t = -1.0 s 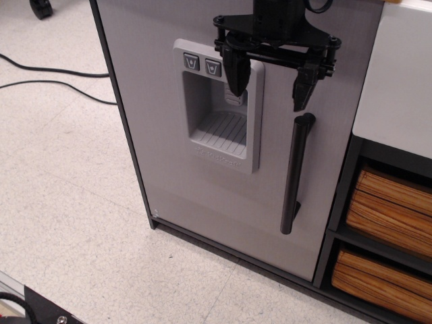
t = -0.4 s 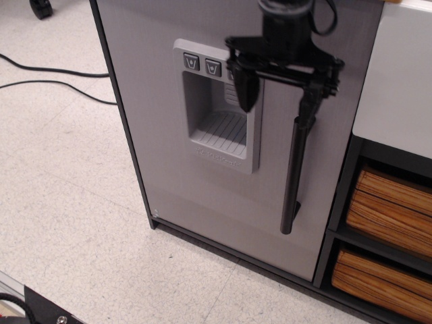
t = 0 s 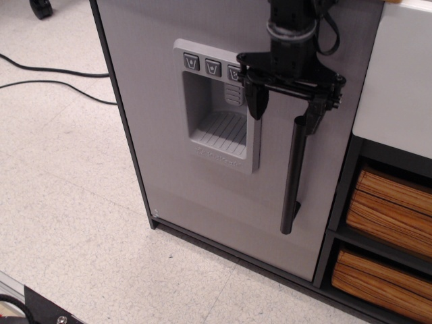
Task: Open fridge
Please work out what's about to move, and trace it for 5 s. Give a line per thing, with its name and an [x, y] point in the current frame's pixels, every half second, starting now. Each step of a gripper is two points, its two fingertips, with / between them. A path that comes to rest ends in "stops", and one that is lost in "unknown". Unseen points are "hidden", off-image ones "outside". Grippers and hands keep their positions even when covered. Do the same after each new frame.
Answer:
grey toy fridge door with black handle: [236, 122] [236, 122] [234, 125] [228, 133] [221, 140] [221, 140] [221, 140] [221, 140] [221, 140] [220, 142] [204, 151]
black robot gripper: [258, 119]/[310, 134] [272, 136]/[318, 150] [277, 144]/[305, 153] [258, 148]/[287, 159] [238, 151]/[268, 166] [223, 184]/[270, 214] [289, 225]/[340, 260] [350, 231]/[402, 265] [365, 200]/[416, 227] [335, 169]/[384, 195] [271, 137]/[316, 159]

